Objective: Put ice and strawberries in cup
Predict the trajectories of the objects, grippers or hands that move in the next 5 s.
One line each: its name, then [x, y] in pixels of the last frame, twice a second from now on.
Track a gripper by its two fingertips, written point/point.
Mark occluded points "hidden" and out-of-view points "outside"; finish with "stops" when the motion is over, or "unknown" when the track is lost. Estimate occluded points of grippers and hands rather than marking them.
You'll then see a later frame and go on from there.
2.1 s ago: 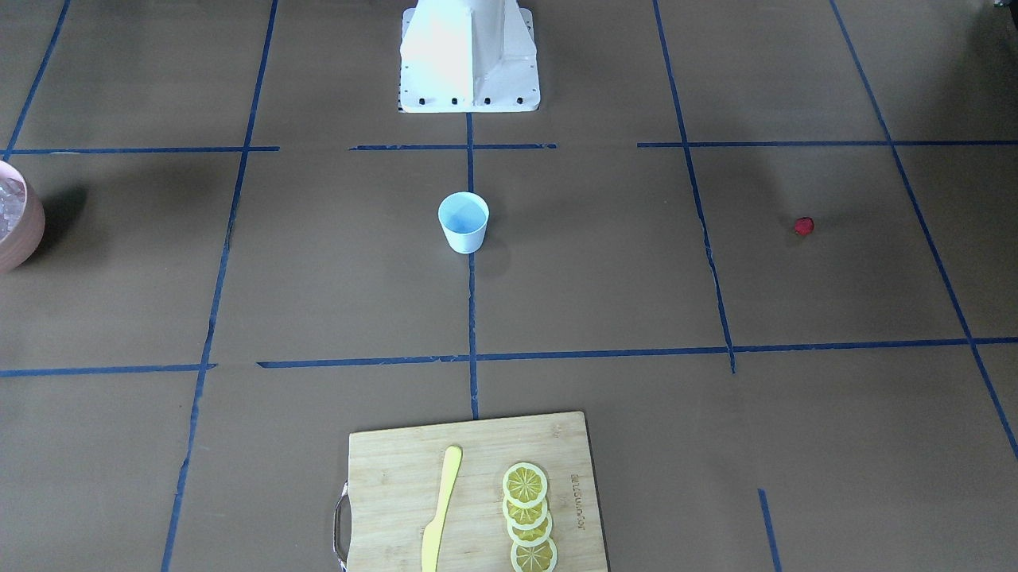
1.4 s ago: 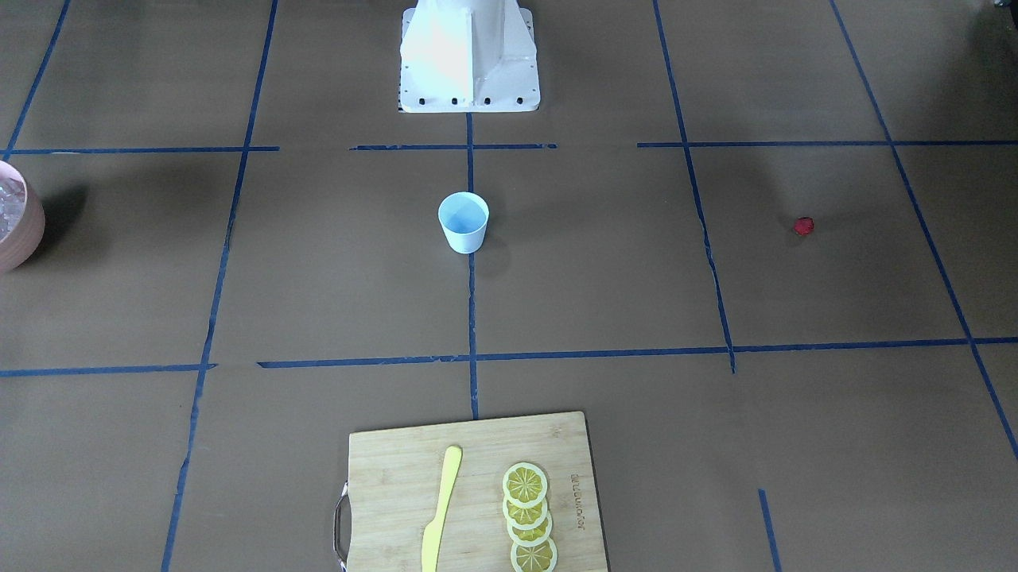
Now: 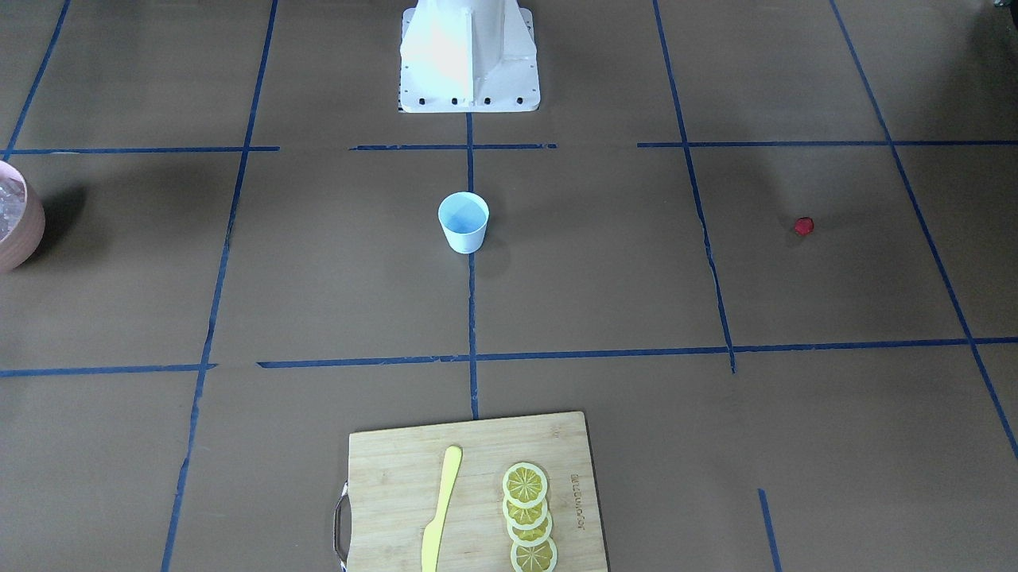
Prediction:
clear ice cube: hidden hidden hidden hidden hidden [328, 217] [401, 199] hidden hidden hidden hidden
black robot gripper: outside outside outside outside outside [317, 219]/[338, 216] [391, 203]/[410, 199] [423, 197]/[448, 193] [431, 197]/[467, 192] [440, 197]/[486, 191] [389, 194]/[446, 188]

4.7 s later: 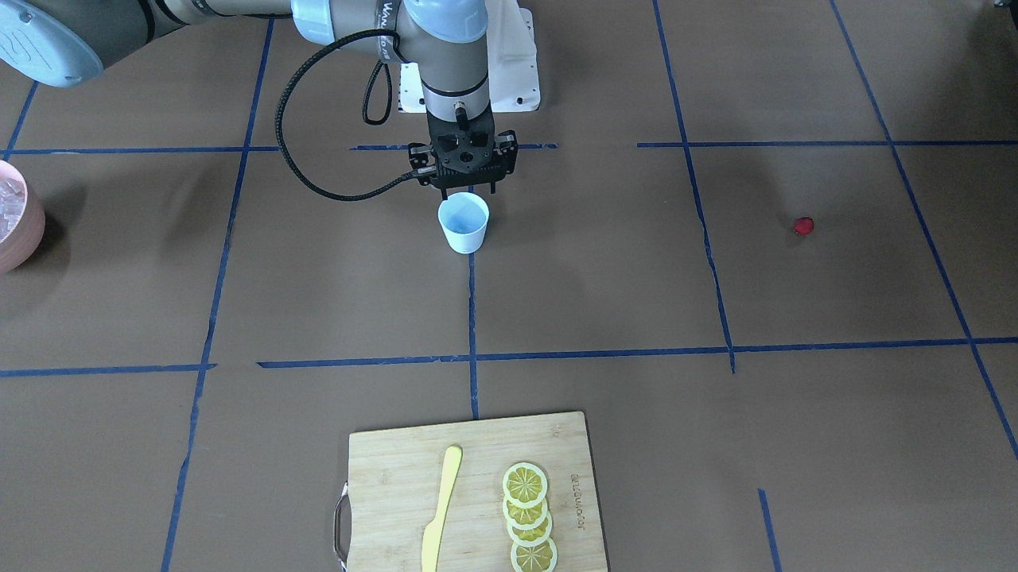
black robot gripper: [444, 197]/[493, 191] [354, 192]/[417, 186] [265, 187]/[340, 181] [176, 188]/[240, 181] [87, 190]/[133, 184] [0, 193]/[28, 186] [0, 203]/[19, 198] [0, 214]/[9, 209] stops

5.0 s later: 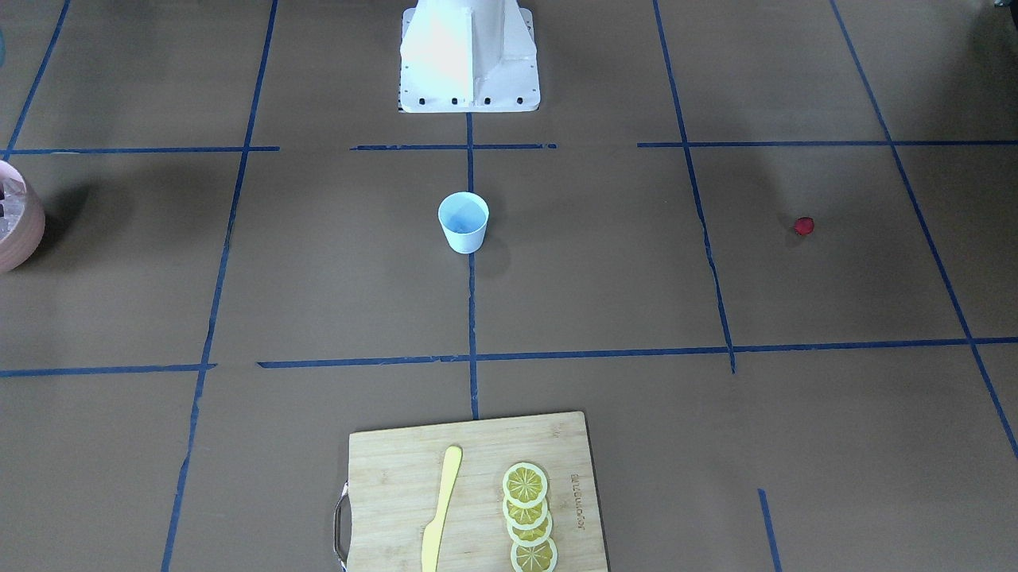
clear ice cube: hidden hidden hidden hidden hidden hidden hidden [316, 205] [413, 203] hidden hidden
black robot gripper: [0, 219]/[3, 214] [0, 218]/[5, 213] [0, 218]/[6, 211] outside outside outside outside [309, 208]/[327, 200] [405, 207]/[422, 200] [415, 203]/[443, 195] [424, 199]/[463, 190]

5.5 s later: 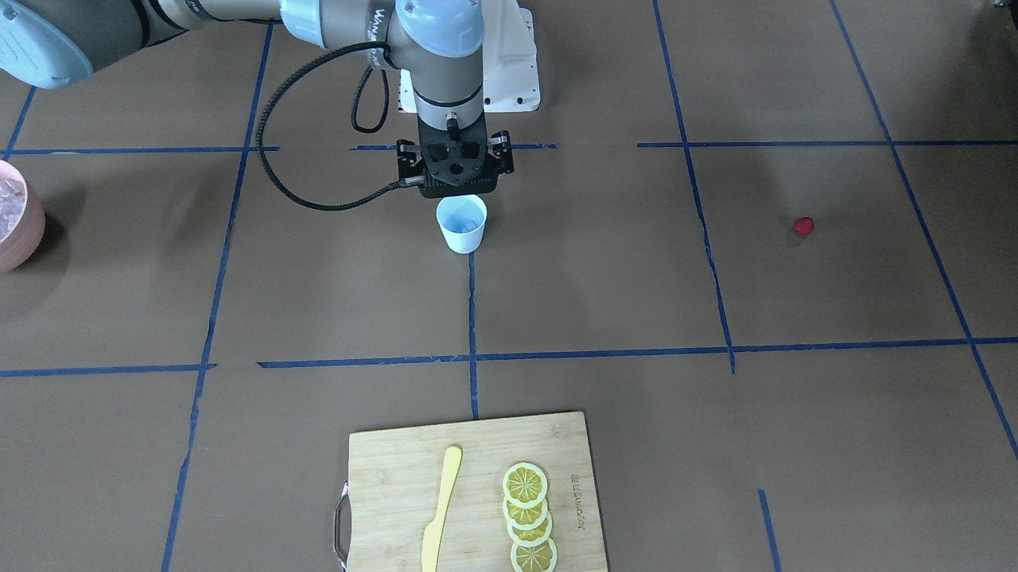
black robot gripper: [434, 195]/[484, 184] [302, 172]/[375, 166] [136, 177]/[220, 166] [8, 183]/[97, 168] outside outside outside outside outside outside outside

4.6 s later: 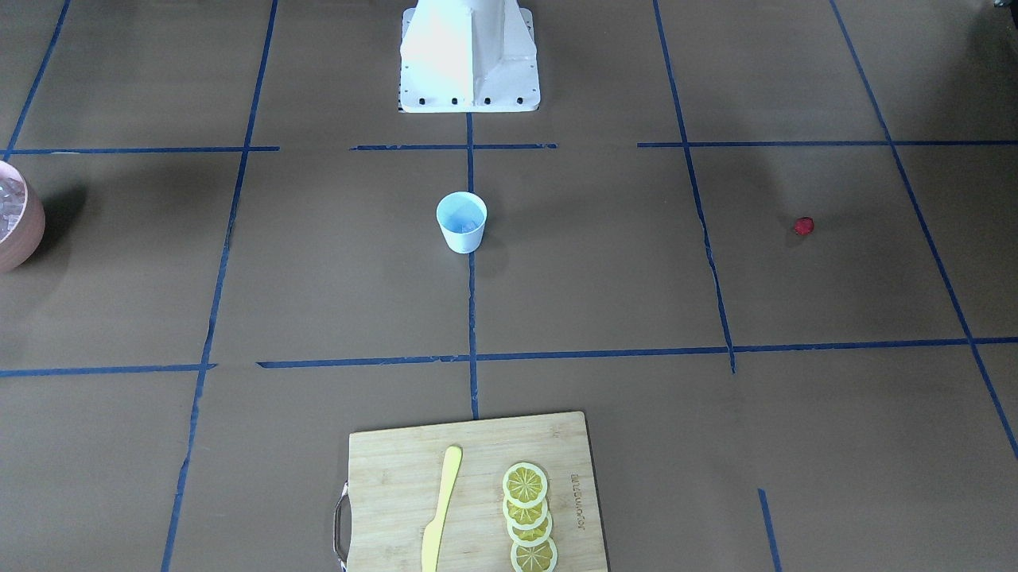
clear ice cube: hidden hidden hidden hidden [145, 226] [335, 214] [412, 210] [441, 208] [463, 207] hidden hidden
black robot gripper: outside outside outside outside [134, 232]/[157, 224] [325, 220]/[345, 214] [402, 214]/[422, 209] [431, 210]/[452, 206] [448, 207]/[478, 201] [434, 204]/[493, 192] [377, 211]/[443, 198]

